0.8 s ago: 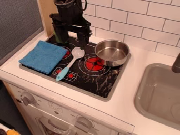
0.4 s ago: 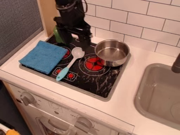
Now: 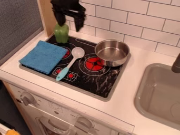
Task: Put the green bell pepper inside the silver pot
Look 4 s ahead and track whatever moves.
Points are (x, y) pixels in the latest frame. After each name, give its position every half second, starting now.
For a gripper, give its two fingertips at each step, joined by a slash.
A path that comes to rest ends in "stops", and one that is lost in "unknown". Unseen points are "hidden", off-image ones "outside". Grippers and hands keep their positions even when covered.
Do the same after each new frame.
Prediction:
green bell pepper: (61, 33) (61, 33) (61, 33) (61, 32) (75, 34) (93, 35) (105, 38) (108, 43) (110, 50)
black robot gripper: (61, 26)/(77, 31) (52, 22)/(68, 27) (49, 21)/(60, 25) (55, 25)/(59, 26) (70, 26)/(73, 27) (87, 27)/(90, 28) (99, 29)/(102, 30) (100, 31)/(106, 33) (97, 29)/(109, 34)

